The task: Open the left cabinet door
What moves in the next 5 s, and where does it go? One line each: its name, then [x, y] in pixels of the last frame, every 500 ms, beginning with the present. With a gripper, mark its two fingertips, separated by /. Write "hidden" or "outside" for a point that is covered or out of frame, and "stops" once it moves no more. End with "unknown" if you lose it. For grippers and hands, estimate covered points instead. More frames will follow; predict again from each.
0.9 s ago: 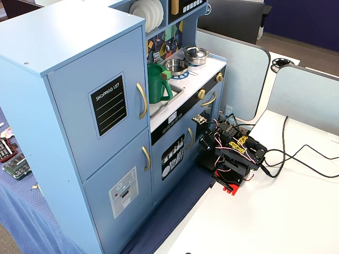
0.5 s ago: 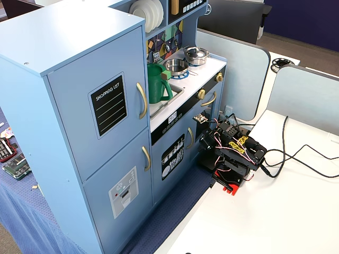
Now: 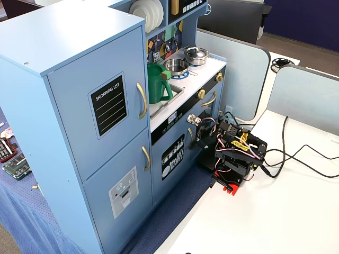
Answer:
blue cabinet door with shopping list: [105, 102] [105, 102] [105, 102] [108, 103] [116, 108] [118, 110] [118, 110] [123, 119] [126, 125] stops
gripper: [189, 143]/[189, 143] [163, 114]/[162, 117] [149, 106]/[148, 112] [142, 108]/[141, 115] [159, 119]/[161, 125] [174, 114]/[176, 118] [160, 115]/[161, 115] [168, 139]/[169, 139] [165, 129]/[165, 129] [198, 147]/[198, 147] [203, 151]/[203, 151]

